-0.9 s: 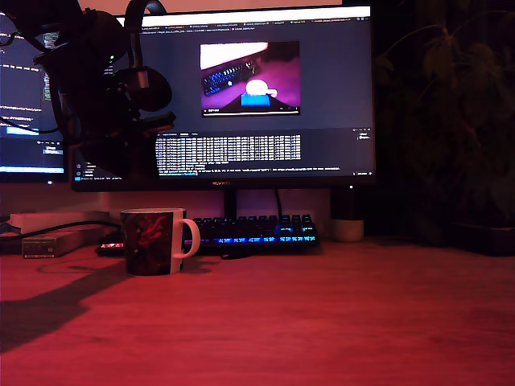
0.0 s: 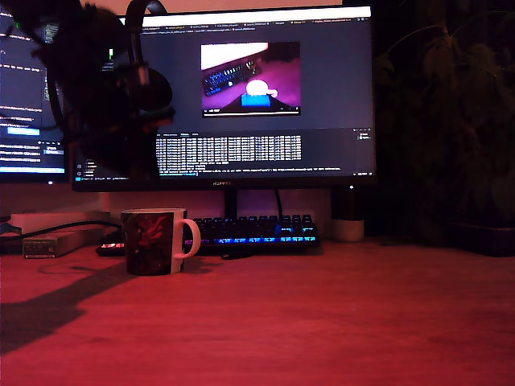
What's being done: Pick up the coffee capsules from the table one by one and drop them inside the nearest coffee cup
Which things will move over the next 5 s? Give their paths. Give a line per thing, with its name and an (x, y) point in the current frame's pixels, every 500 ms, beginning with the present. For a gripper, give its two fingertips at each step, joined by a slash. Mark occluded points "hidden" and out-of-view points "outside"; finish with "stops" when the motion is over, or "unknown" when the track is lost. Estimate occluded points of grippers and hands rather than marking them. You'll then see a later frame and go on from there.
dark coffee capsule: (143, 171) (161, 162) (154, 187) (151, 189) (149, 182) (152, 177) (153, 192) (152, 192) hidden hidden hidden
gripper: (146, 186)/(158, 184) (165, 174)/(177, 172) (154, 209)/(167, 207) (152, 205)/(164, 203) (150, 192)/(163, 191) (153, 193)/(165, 192) (152, 208)/(164, 207) (151, 209)/(164, 207) (143, 204)/(182, 200) (158, 198)/(178, 195) (168, 126)/(169, 125)

